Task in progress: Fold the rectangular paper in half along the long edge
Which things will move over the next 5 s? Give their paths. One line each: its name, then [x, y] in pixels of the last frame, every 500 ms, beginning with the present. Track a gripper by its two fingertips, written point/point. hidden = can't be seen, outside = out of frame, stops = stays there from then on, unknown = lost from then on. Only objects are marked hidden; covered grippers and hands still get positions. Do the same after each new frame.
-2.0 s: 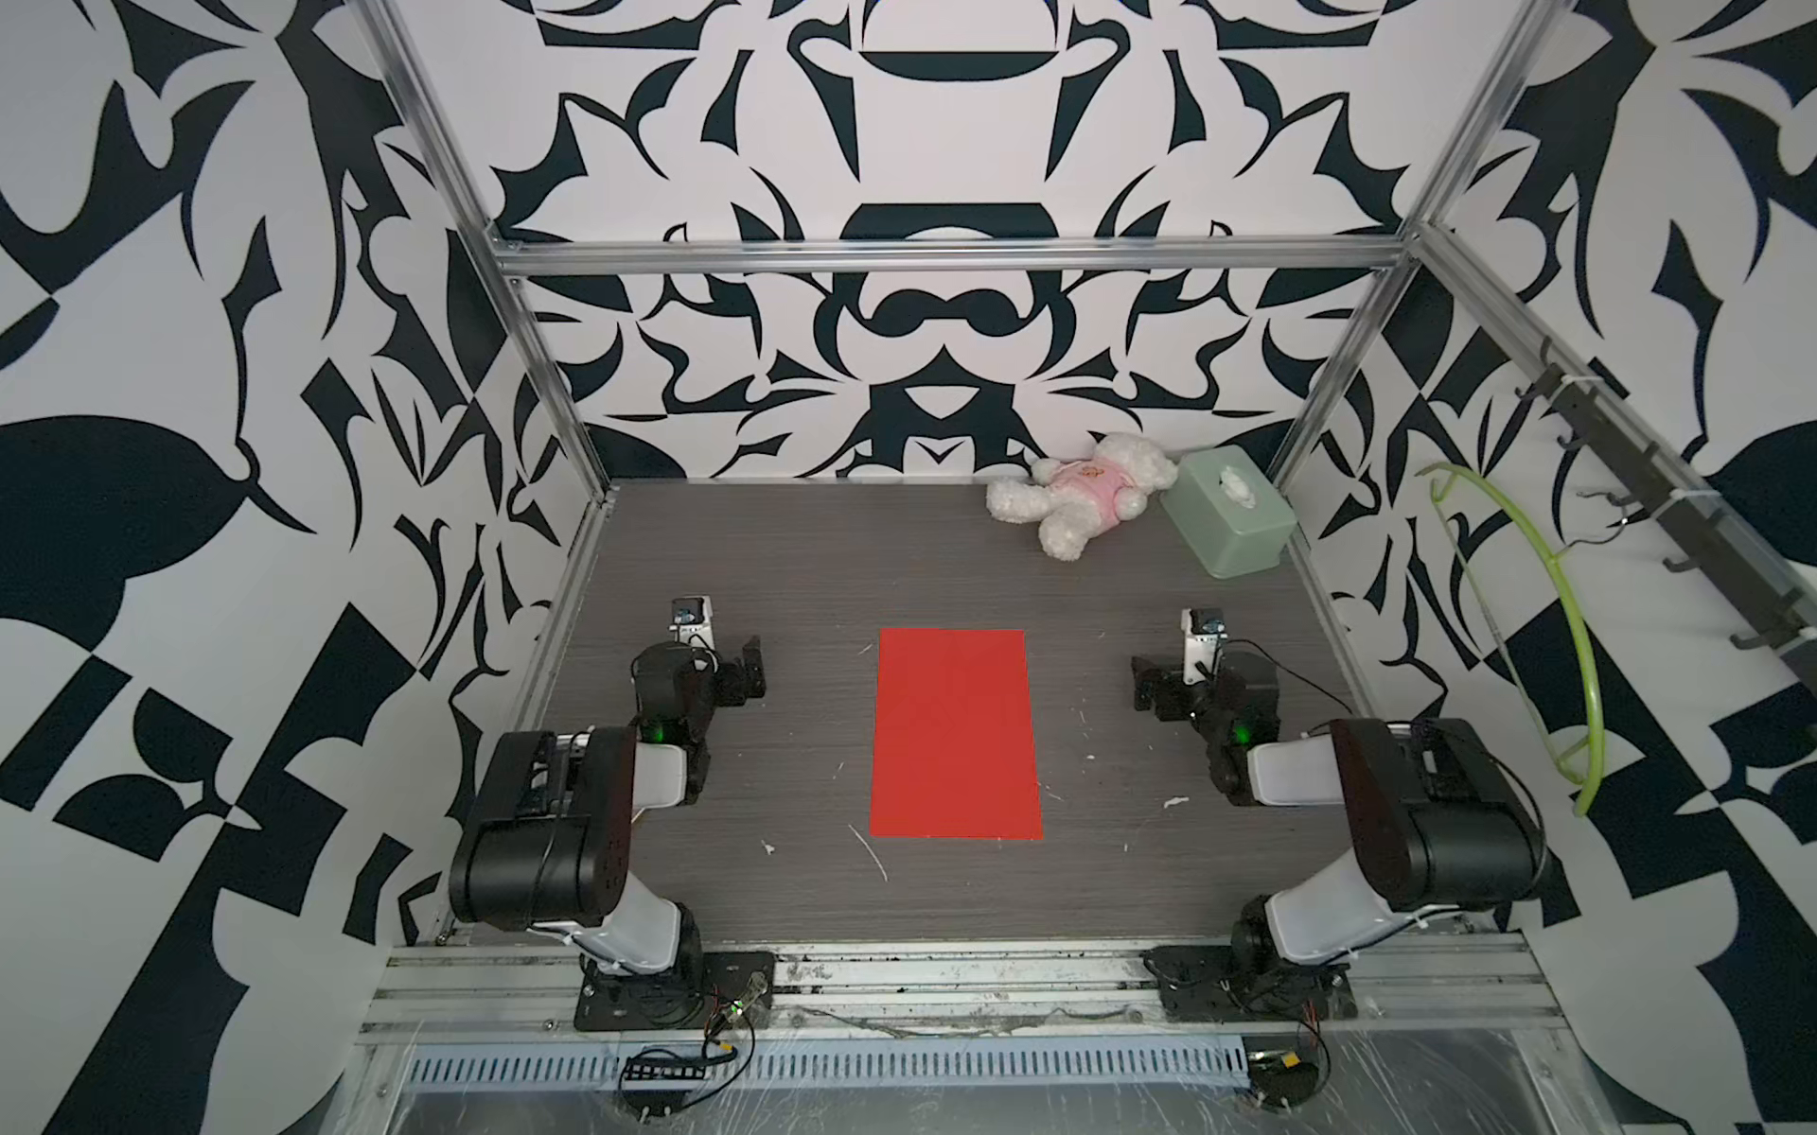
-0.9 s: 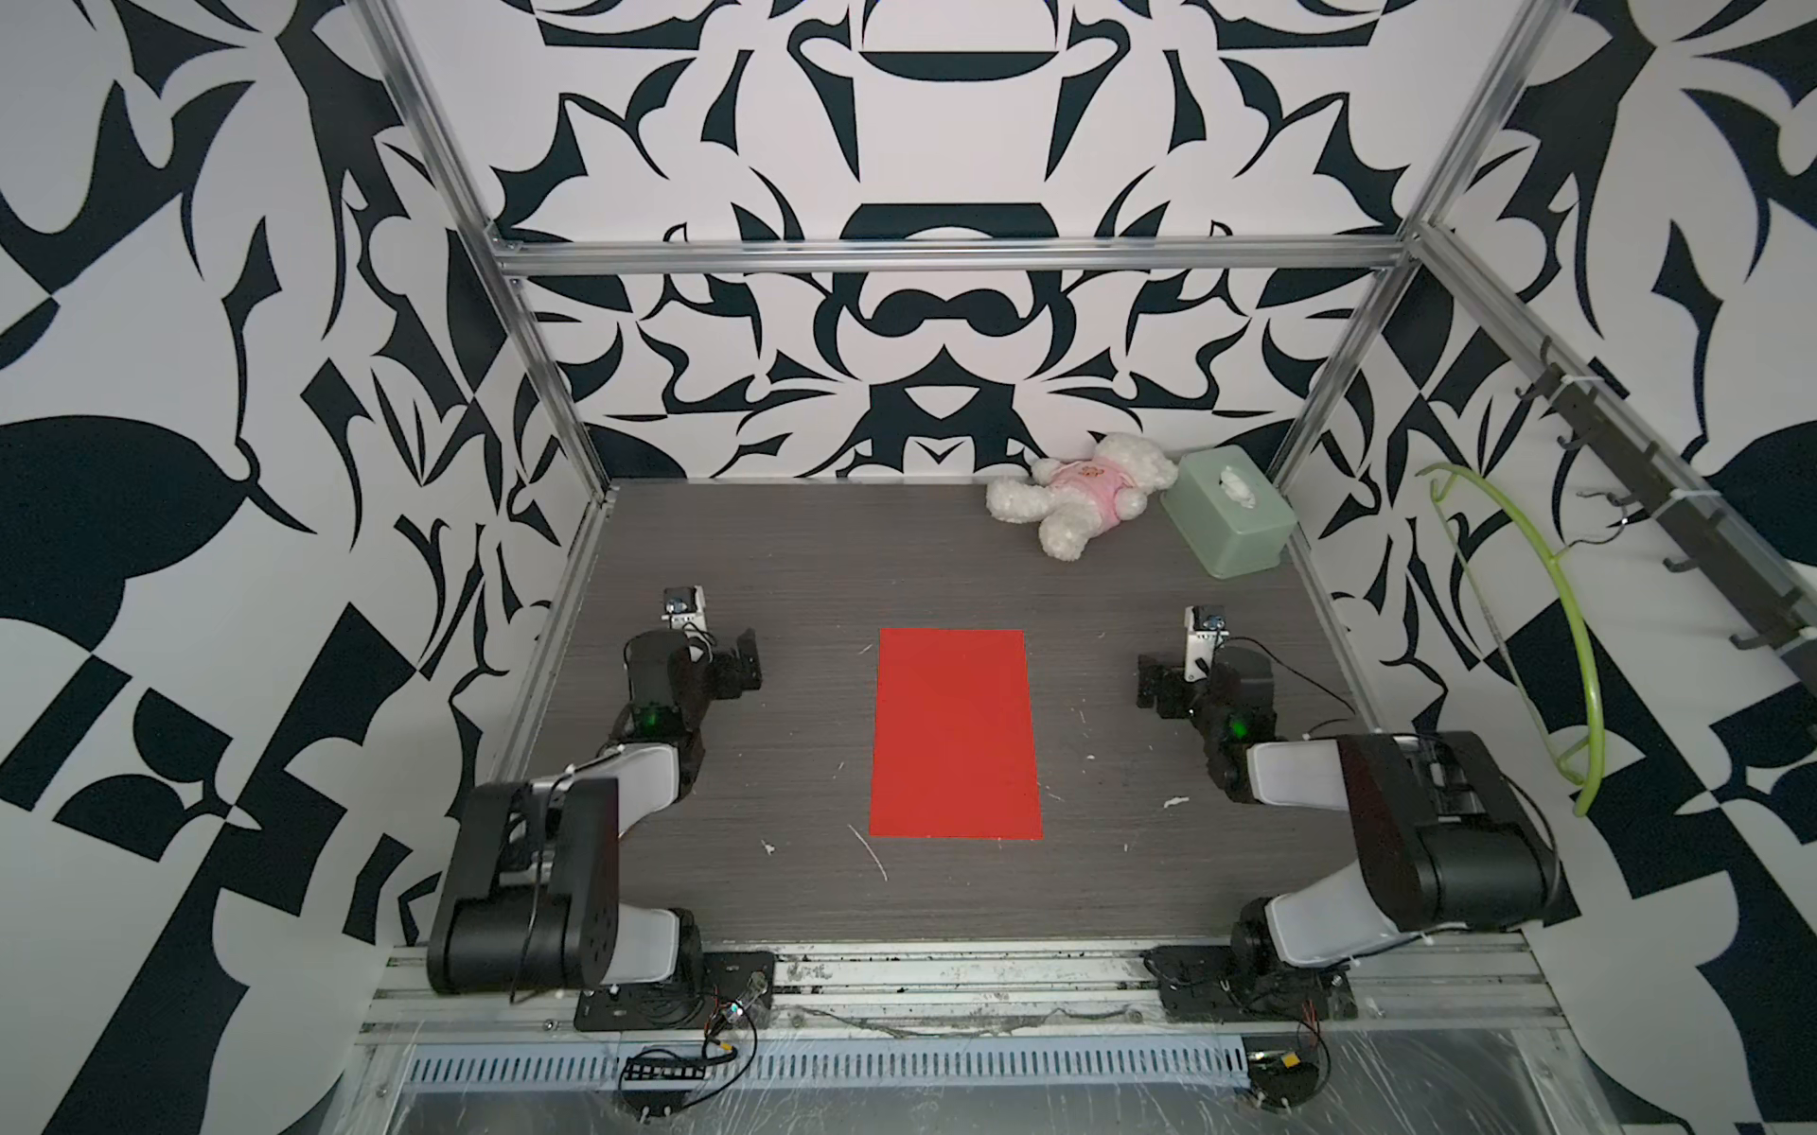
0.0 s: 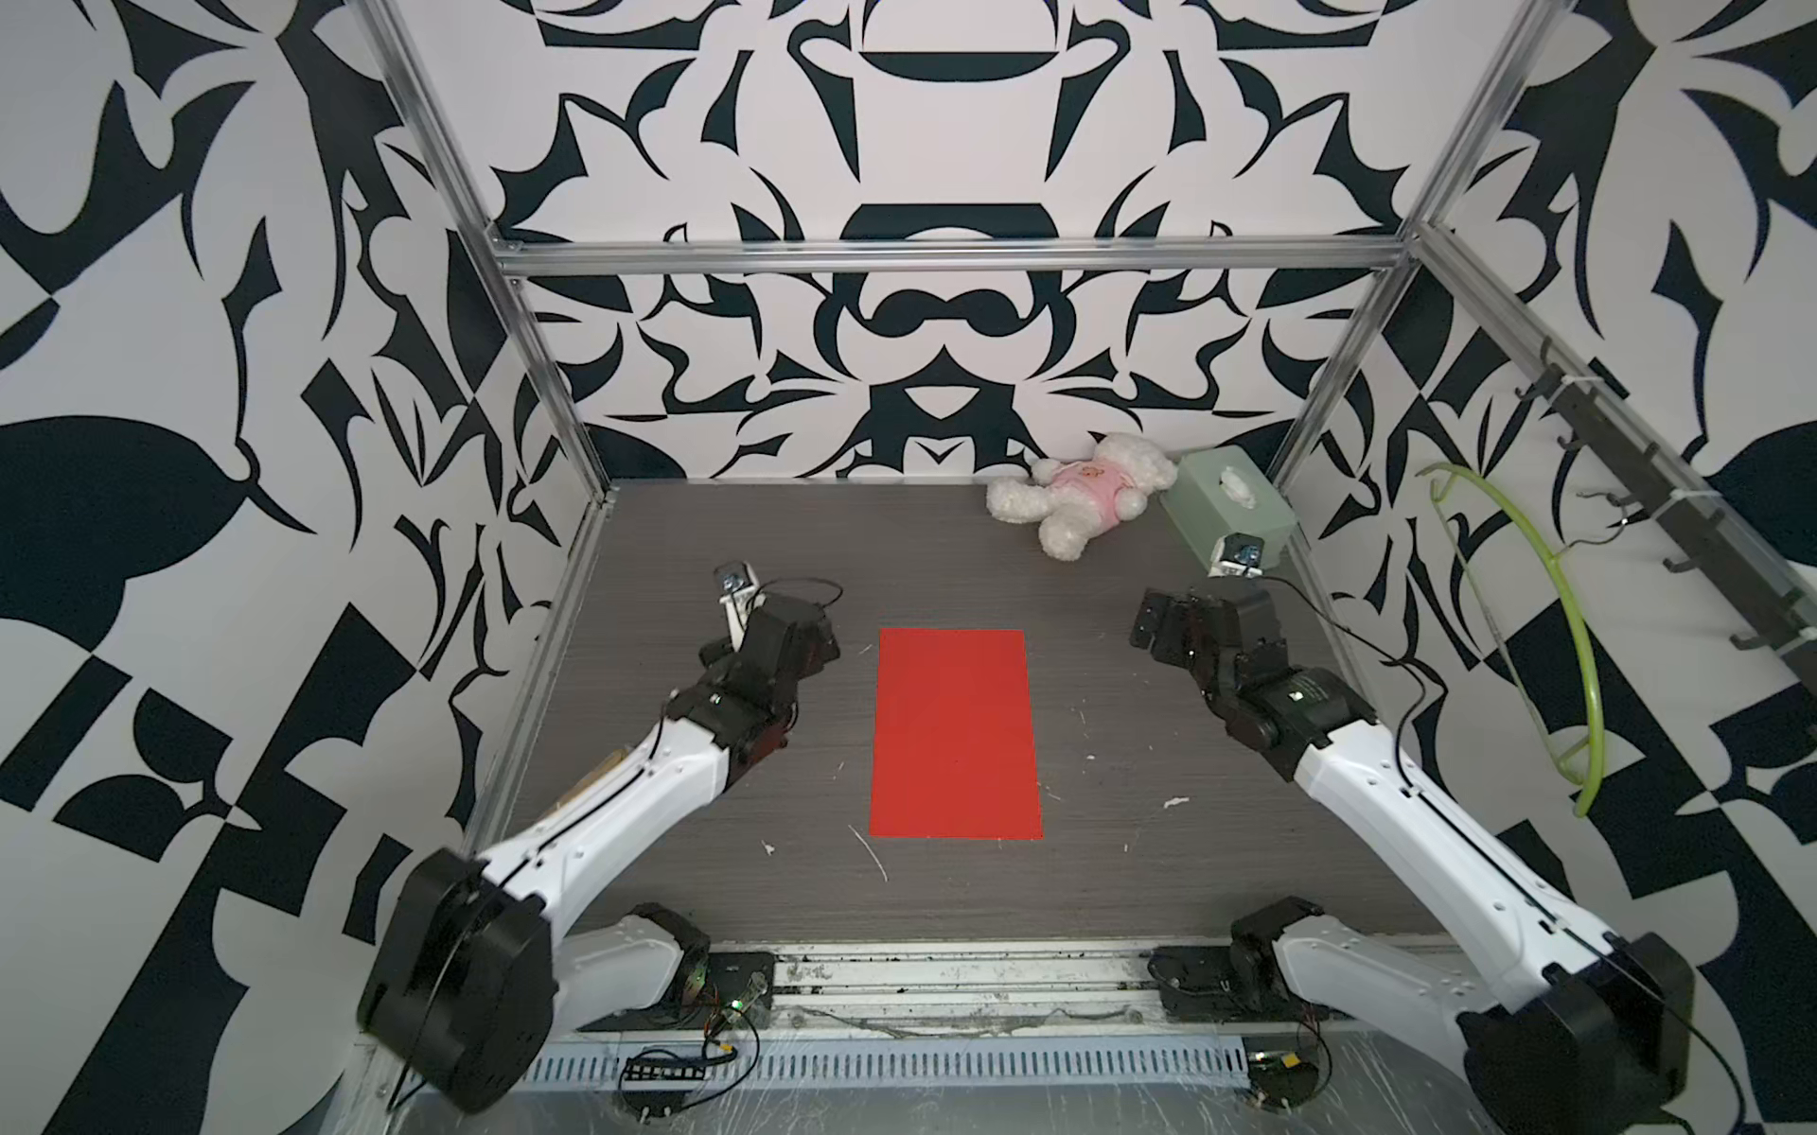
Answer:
robot's left gripper: [739, 636]/[809, 610] [800, 633]/[867, 626] [816, 622]/[884, 616] [823, 631]/[846, 627] [853, 707]/[853, 707] [865, 735]/[865, 735] [868, 739]/[868, 739] [873, 715]/[873, 715] [871, 722]/[871, 722] [880, 713]/[880, 713] [887, 715]/[887, 715]
robot's right gripper: [1151, 598]/[1229, 618] [1153, 604]/[1239, 622] [1168, 649]/[1169, 649] [1113, 662]/[1194, 664] [1074, 705]/[1143, 713] [1030, 736]/[1090, 748] [1022, 726]/[1077, 743] [1010, 711]/[1064, 727] [1007, 720]/[1065, 732] [1000, 713]/[1058, 724] [980, 716]/[1038, 725]

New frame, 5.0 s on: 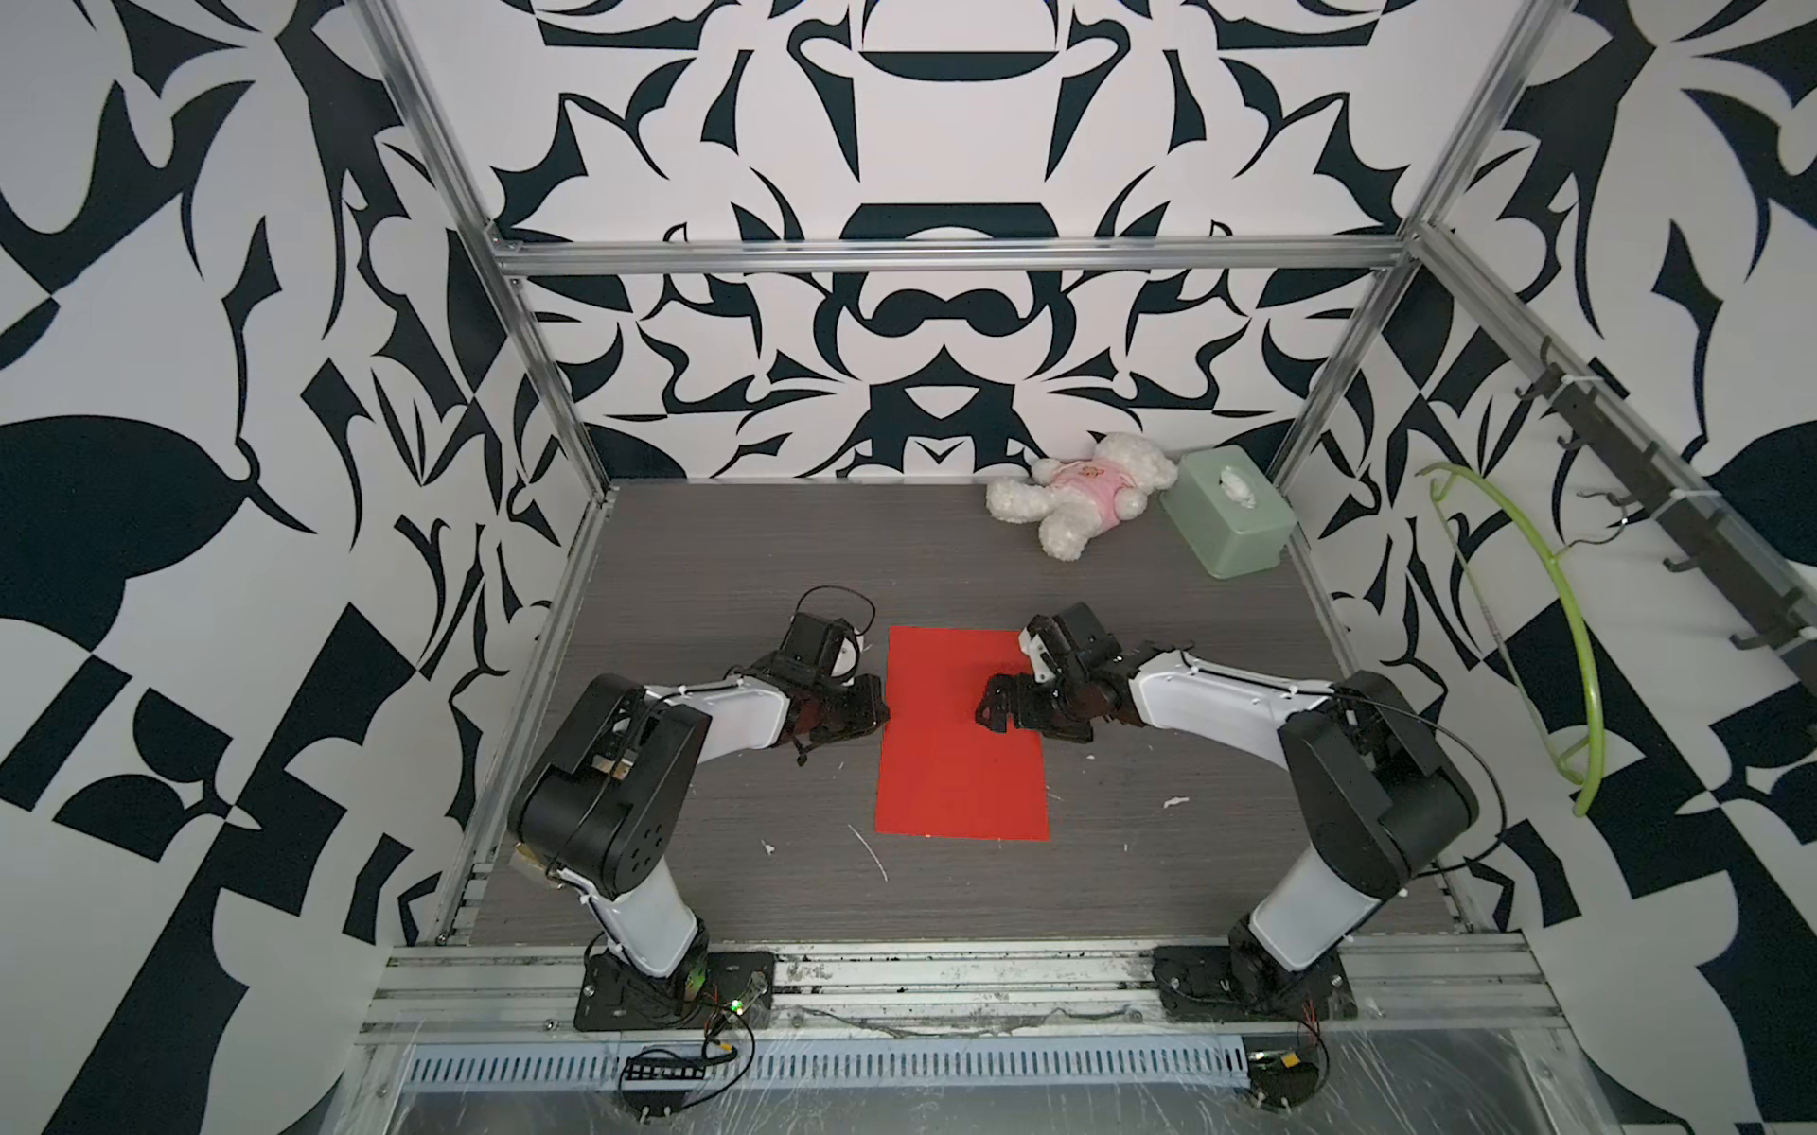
red rectangular paper: [962, 732] [965, 726] [962, 721] [965, 718] [961, 720] [964, 721] [970, 720] [979, 717] [987, 714] stops
robot's left gripper: [887, 715]/[887, 715] [897, 719]/[897, 719] [906, 717]/[906, 717] [915, 716]/[915, 716] [921, 716]/[921, 715] [927, 716]/[927, 716] [929, 715]/[929, 715] [940, 715]/[940, 715] [948, 714]/[948, 714] stops
robot's right gripper: [980, 716]/[1038, 725] [973, 713]/[1027, 724] [969, 713]/[1021, 726] [967, 708]/[1016, 725] [961, 709]/[1005, 729] [959, 701]/[1002, 721] [964, 706]/[1008, 727] [971, 704]/[1018, 725] [963, 695]/[1008, 715] stops

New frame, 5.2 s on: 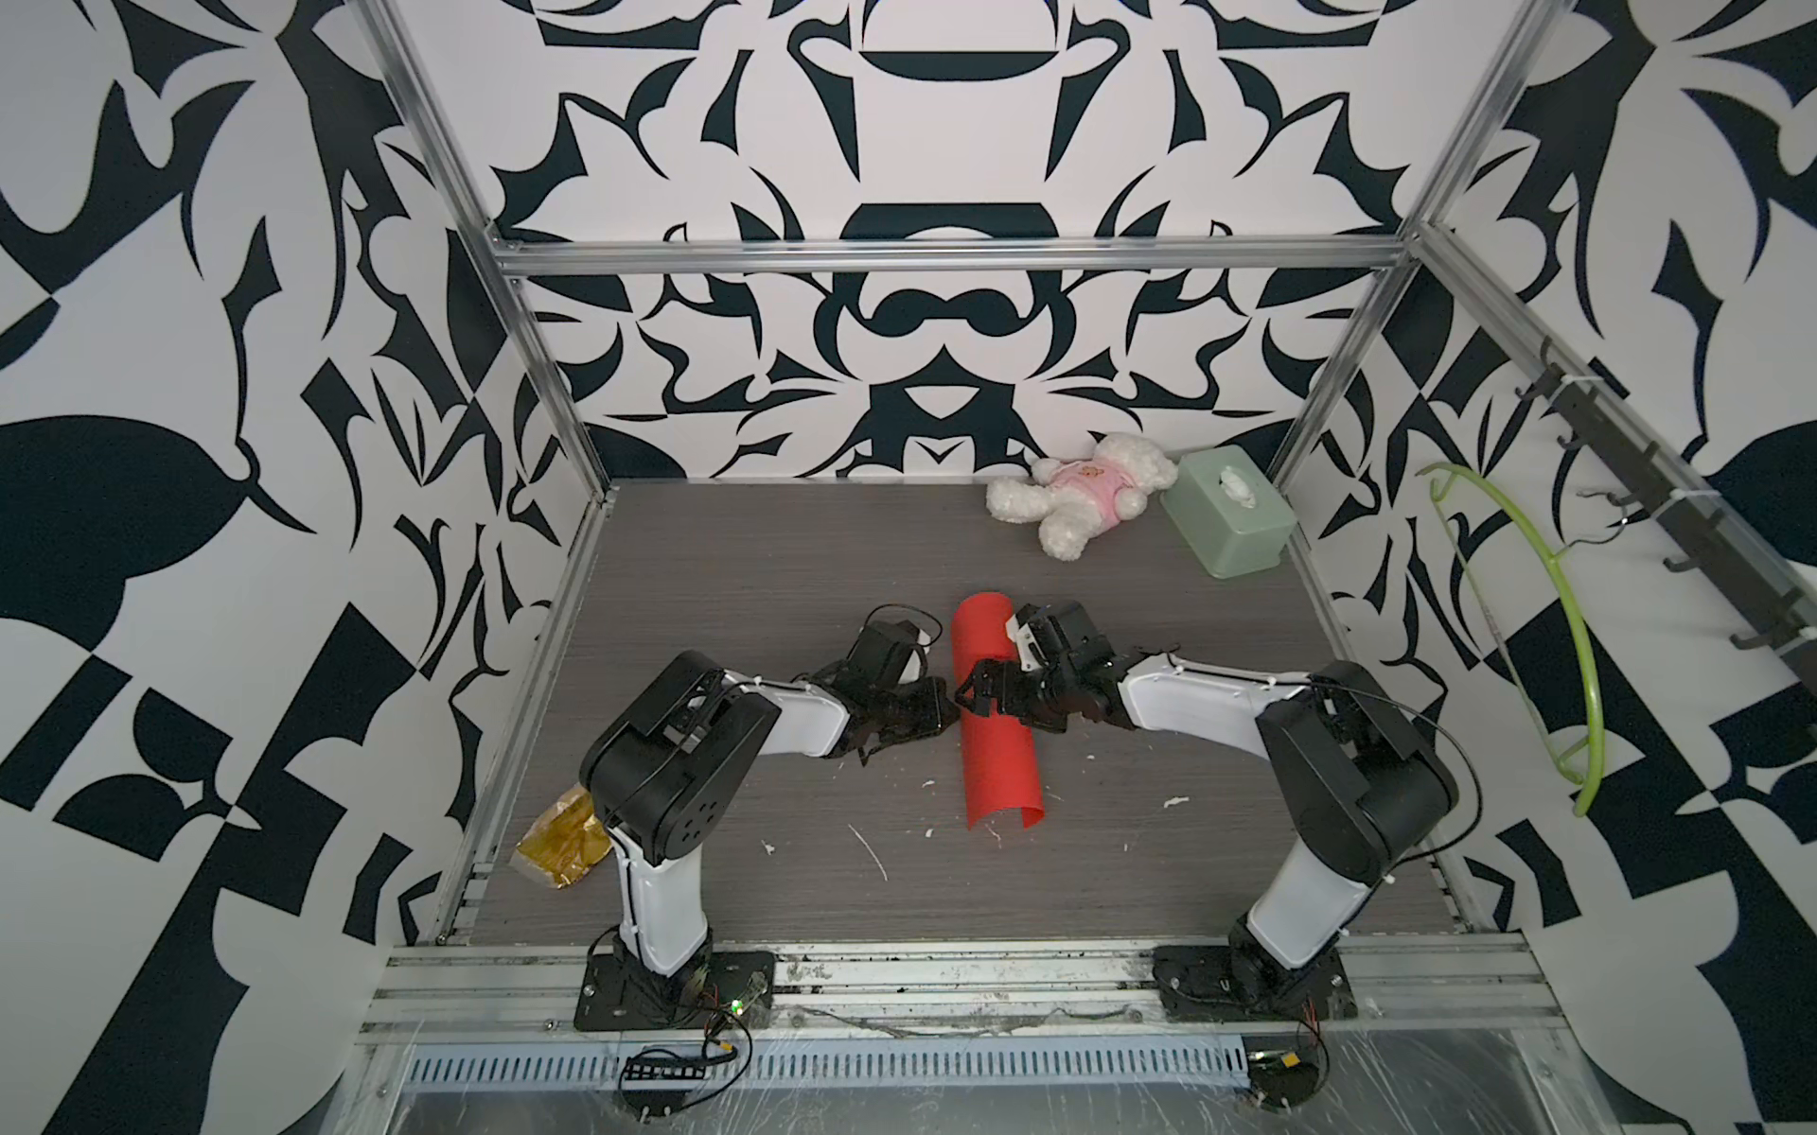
red rectangular paper: [996, 709] [996, 709] [1000, 709] [1004, 713] [1004, 717] [1003, 723] [1007, 735] [1002, 739] [987, 695] [970, 610] [968, 567]
robot's left gripper: [956, 715]/[956, 715] [958, 719]/[958, 719] [962, 720]/[962, 720] [963, 720]/[963, 720] [963, 721]/[963, 721] [963, 722]/[963, 722] [955, 729]/[955, 729] [930, 726]/[931, 726] [883, 660]/[883, 659] [880, 569]/[880, 569] [889, 535]/[891, 524]
robot's right gripper: [963, 697]/[1015, 710] [962, 702]/[1015, 711] [968, 704]/[1015, 711] [972, 705]/[1013, 713] [975, 712]/[1010, 720] [977, 718]/[1005, 726] [989, 727]/[1013, 737] [984, 732]/[1001, 745] [969, 686]/[978, 700] [953, 578]/[948, 598] [959, 545]/[948, 563]

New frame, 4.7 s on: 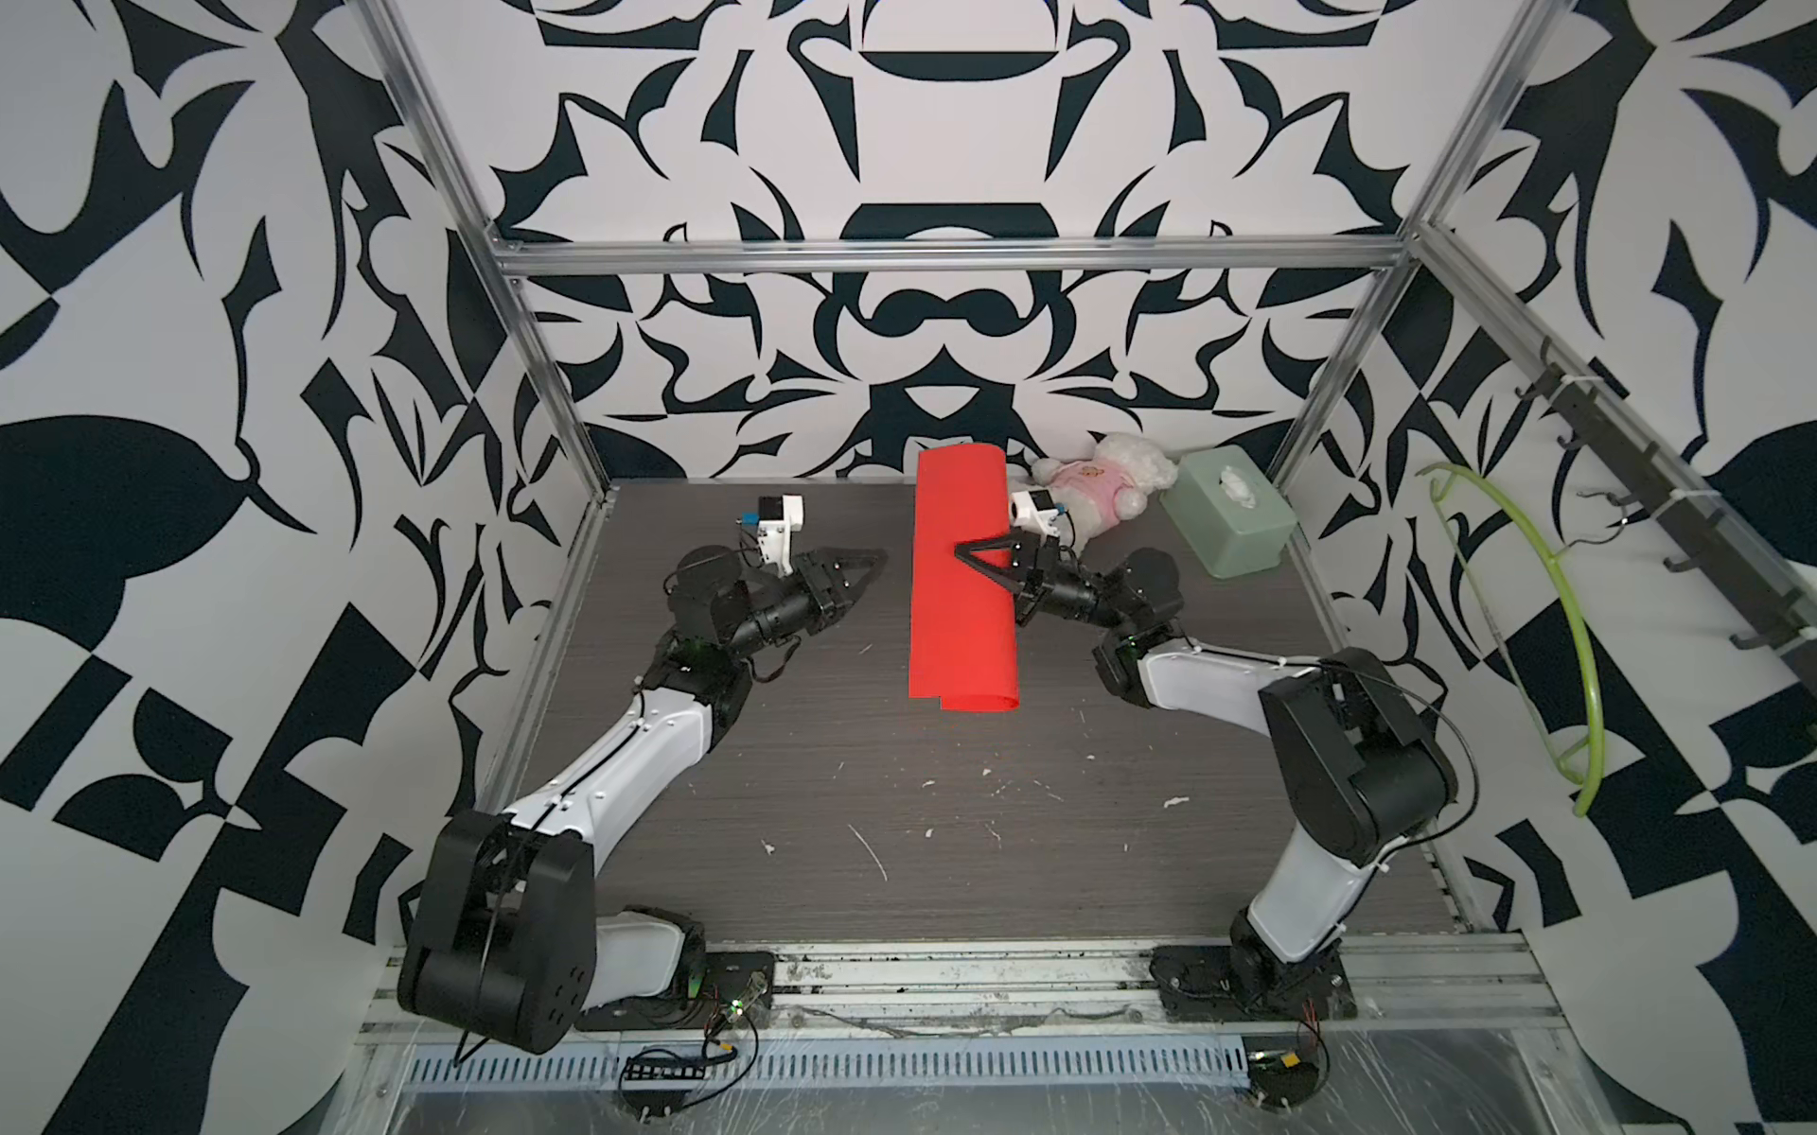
robot's left gripper: [881, 561]/[885, 555] [895, 525]/[895, 514] [909, 550]/[911, 538] [913, 556]/[916, 546] [918, 560]/[922, 550] [923, 559]/[927, 549] stops

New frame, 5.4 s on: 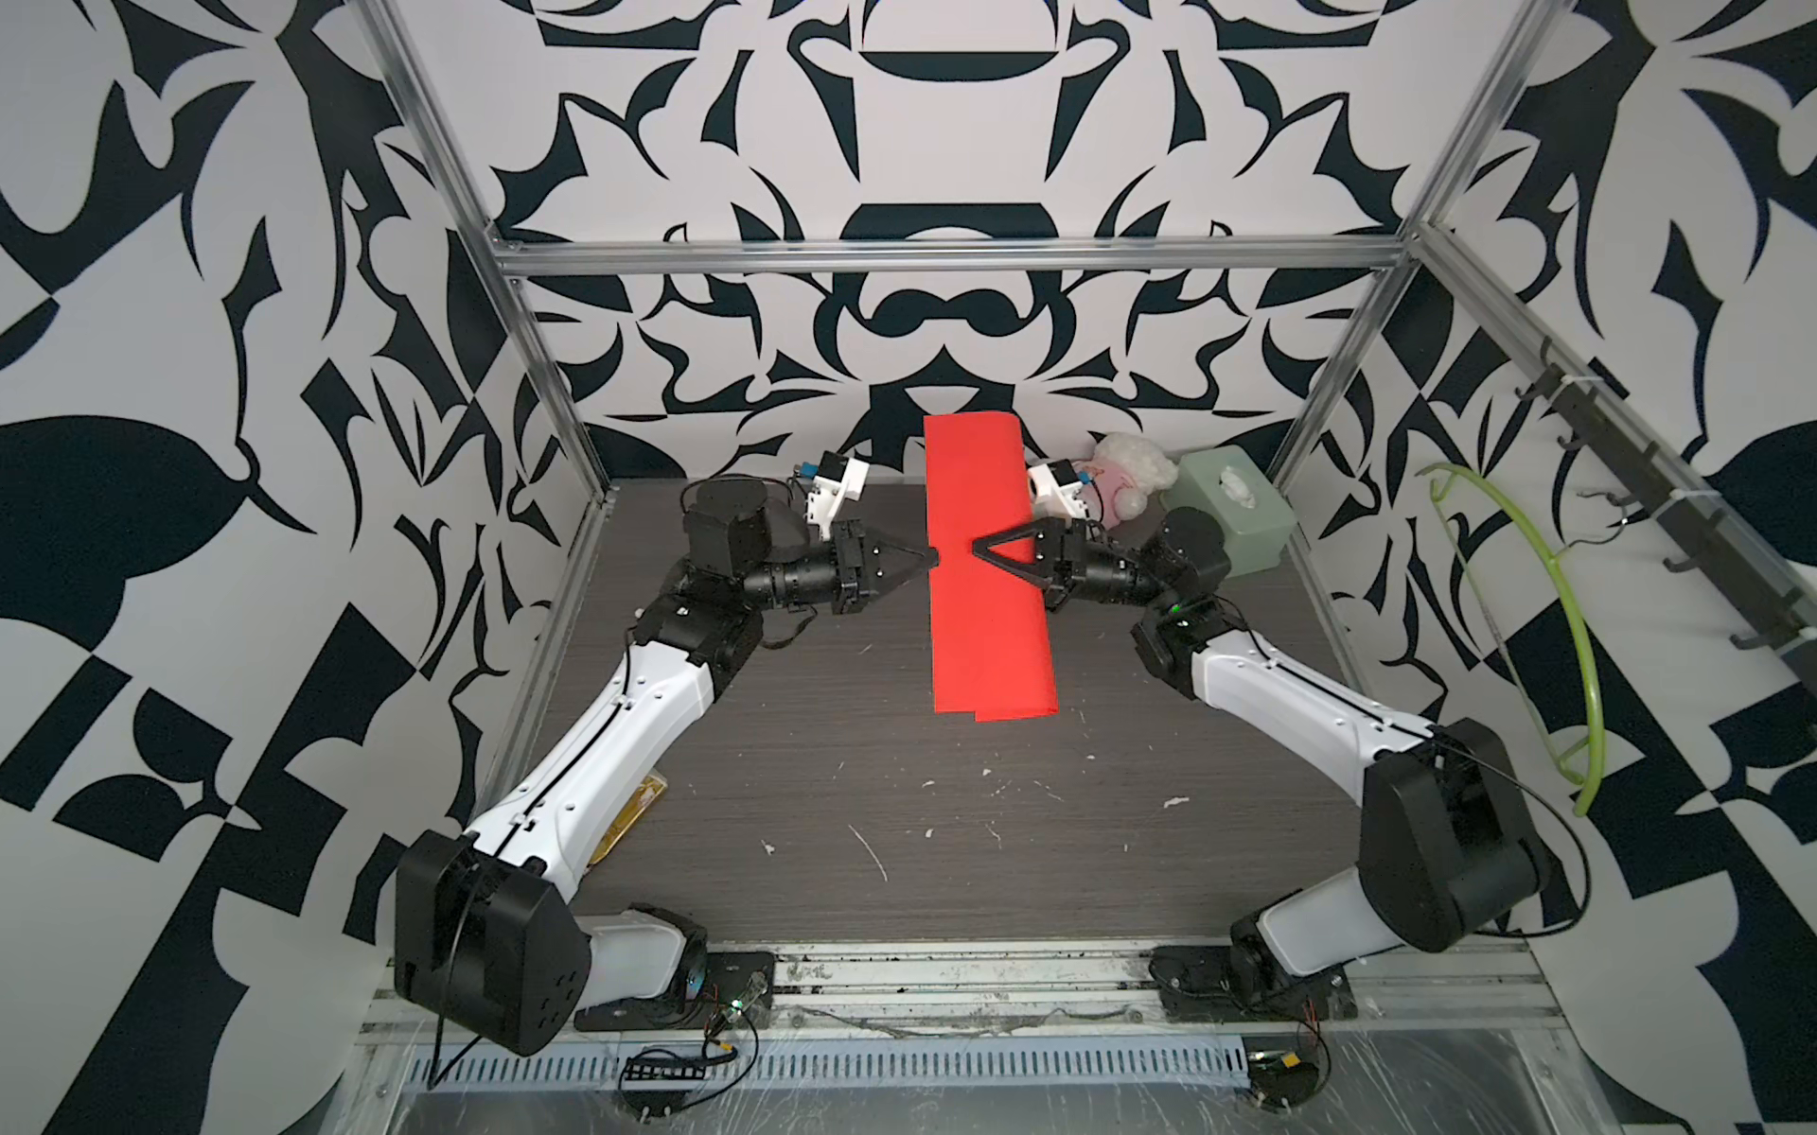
red rectangular paper: [985, 565] [988, 565] [991, 567] [993, 567] [991, 570] [995, 564] [992, 560] [993, 546] [997, 530] stops
robot's left gripper: [934, 558]/[934, 558] [943, 561]/[943, 561] [954, 564]/[954, 564] [957, 566]/[957, 566] [960, 568]/[960, 568] [957, 572]/[962, 566] [938, 562]/[948, 551] [914, 544]/[924, 532] [924, 531]/[931, 520] [945, 532]/[952, 522] [955, 534]/[964, 524]
robot's right gripper: [973, 549]/[966, 565] [975, 545]/[965, 566] [968, 547]/[960, 569] [966, 544]/[957, 568] [961, 556]/[956, 576] [969, 545]/[961, 562] [976, 539]/[967, 554] [985, 526]/[972, 542] [990, 504]/[972, 523] stops

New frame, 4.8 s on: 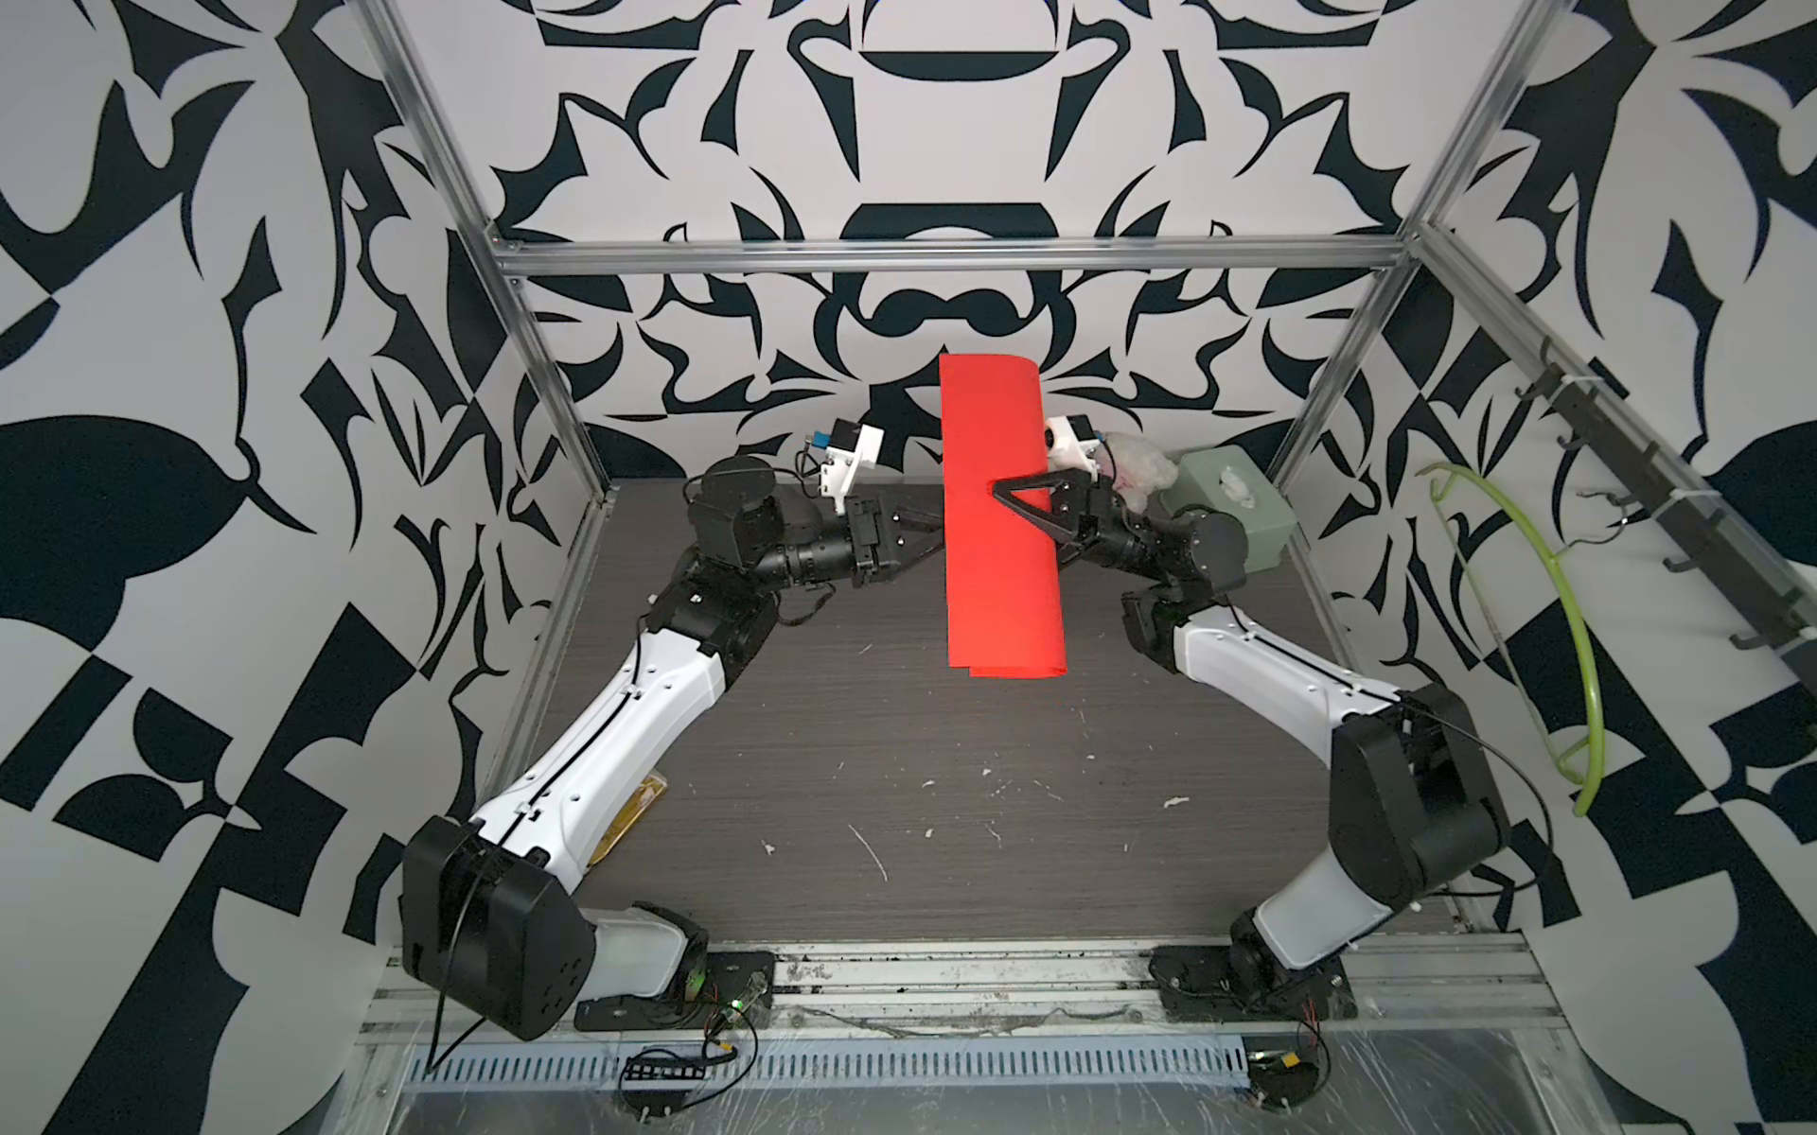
robot's right gripper: [993, 491]/[974, 511] [988, 493]/[969, 513] [992, 491]/[973, 512] [995, 491]/[974, 513] [996, 490]/[977, 512] [989, 497]/[974, 516] [991, 500]/[975, 519] [992, 501]/[978, 519] [995, 507]/[985, 521] [975, 524]/[968, 543] [973, 522]/[965, 540]

